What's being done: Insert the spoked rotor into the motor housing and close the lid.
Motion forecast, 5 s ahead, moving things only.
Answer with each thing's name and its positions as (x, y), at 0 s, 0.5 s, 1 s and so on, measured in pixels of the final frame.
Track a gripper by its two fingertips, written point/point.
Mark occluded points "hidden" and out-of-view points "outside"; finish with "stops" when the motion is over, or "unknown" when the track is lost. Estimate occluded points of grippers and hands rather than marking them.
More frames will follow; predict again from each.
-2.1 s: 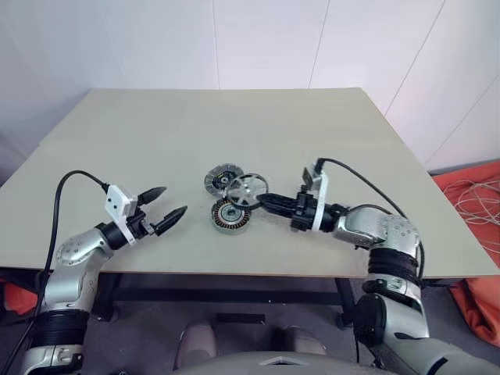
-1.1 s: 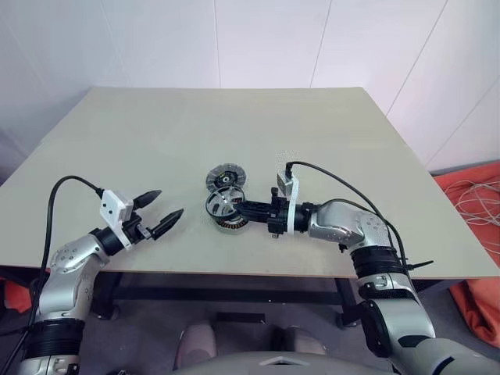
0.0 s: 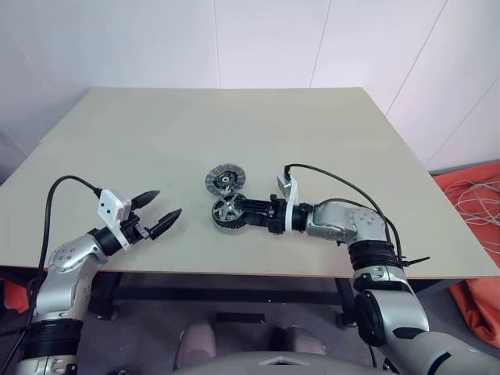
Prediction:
round grey motor lid: (226, 180) (227, 183) (225, 179) (226, 180) (223, 180) (220, 182) (221, 181) (221, 181) (218, 182) (215, 191) (211, 192)
right gripper: (236, 203)/(239, 216) (241, 196)/(249, 213) (250, 195)/(259, 212) (237, 188)/(235, 196) (223, 179)/(225, 182) (230, 205)/(230, 209) (236, 201)/(235, 204) (219, 210)/(218, 214) (219, 212)/(218, 216) (222, 202)/(221, 206) (232, 196)/(231, 202)

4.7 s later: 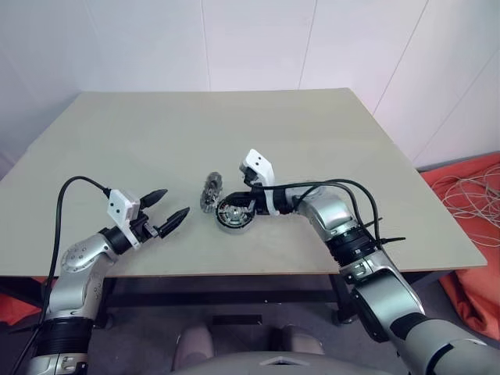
round grey motor lid: (211, 192) (212, 193) (212, 193) (212, 193) (212, 193) (217, 189) (235, 181) (243, 175) (236, 176) (234, 176) (232, 178)
left gripper: (168, 190)/(190, 207) (168, 188)/(190, 206) (169, 187)/(191, 205) (167, 189)/(190, 206) (166, 191)/(188, 208) (167, 189)/(189, 207) (168, 191)/(190, 209) (170, 197)/(191, 215) (173, 195)/(195, 213) stops
right gripper: (223, 198)/(223, 202) (237, 195)/(236, 202) (250, 191)/(249, 202) (251, 193)/(259, 212) (246, 204)/(263, 221) (247, 210)/(259, 223) (242, 199)/(255, 219) (237, 196)/(242, 218) (231, 197)/(237, 217) (245, 198)/(260, 221) (245, 199)/(261, 220)

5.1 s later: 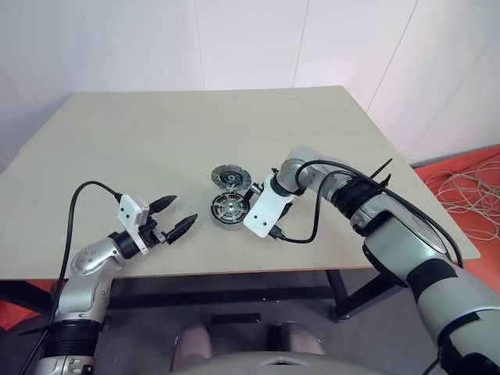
spoked metal rotor: (230, 208) (234, 203) (249, 199) (241, 197) (224, 198) (219, 198) (217, 198) (216, 198) (216, 199) hidden hidden
round motor housing: (230, 211) (234, 206) (249, 202) (241, 200) (224, 201) (219, 202) (217, 202) stops
round grey motor lid: (231, 178) (253, 178) hidden (254, 197) (251, 201) (247, 192) (245, 185) (239, 183) (227, 185) (217, 195) (214, 199)
left gripper: (177, 196)/(198, 214) (177, 195)/(198, 213) (181, 193)/(202, 211) (183, 192)/(204, 210) (183, 192)/(204, 210) (183, 192)/(204, 210) (171, 190)/(192, 208) (159, 188)/(182, 206) stops
right gripper: (244, 199)/(259, 220) (241, 198)/(253, 216) (250, 196)/(255, 211) (241, 195)/(244, 208) (232, 193)/(234, 212) (205, 146)/(204, 180) (251, 135)/(244, 163) (262, 172)/(257, 181) (230, 184)/(227, 187) (216, 188)/(214, 191) (212, 189)/(210, 194)

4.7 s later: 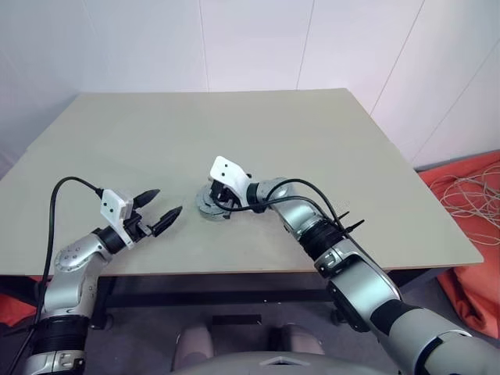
right gripper: (211, 192)/(210, 196) (213, 187)/(210, 193) (215, 179)/(205, 204) (215, 178)/(203, 204) (217, 183)/(205, 205) stops

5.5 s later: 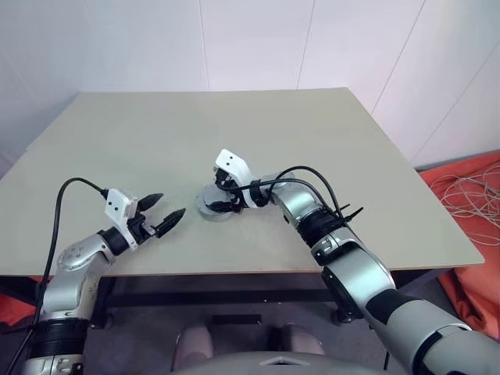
left gripper: (163, 194)/(186, 209) (170, 195)/(185, 204) (192, 186)/(193, 188) (202, 187)/(204, 189) stops
right gripper: (216, 183)/(205, 205) (214, 182)/(205, 205) (214, 182)/(205, 205) (213, 182)/(205, 205) (214, 183)/(206, 207) (221, 184)/(212, 210) (243, 183)/(235, 203) (236, 190)/(248, 207) (237, 192)/(248, 212) (231, 196)/(240, 211) (226, 198)/(234, 208)

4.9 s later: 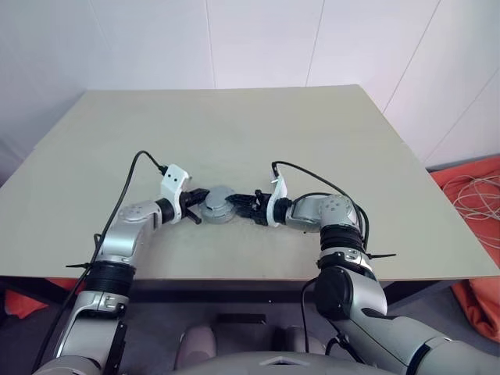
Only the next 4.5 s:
round motor housing: (218, 206) (212, 198) (208, 190) (209, 176) (203, 176) (203, 177) (205, 177) (187, 179) (154, 180) (126, 183)
round grey motor lid: (218, 201) (212, 193) (208, 184) (209, 171) (203, 171) (203, 173) (205, 174) (187, 175) (154, 177) (126, 180)
left gripper: (209, 189)/(210, 191) (186, 177)/(188, 179) (162, 163)/(163, 165) (179, 164)/(184, 180) (188, 159)/(193, 183) (194, 160)/(194, 178) (197, 161)/(195, 177) (176, 164)/(175, 178) (140, 169)/(142, 180) (110, 174)/(114, 182)
right gripper: (225, 198)/(234, 210) (224, 192)/(230, 201) (222, 183)/(227, 193) (225, 168)/(228, 181) (219, 168)/(224, 181) (219, 171)/(223, 182) (219, 169)/(223, 183) (220, 168)/(228, 186) (225, 172)/(235, 188) (229, 174)/(241, 189)

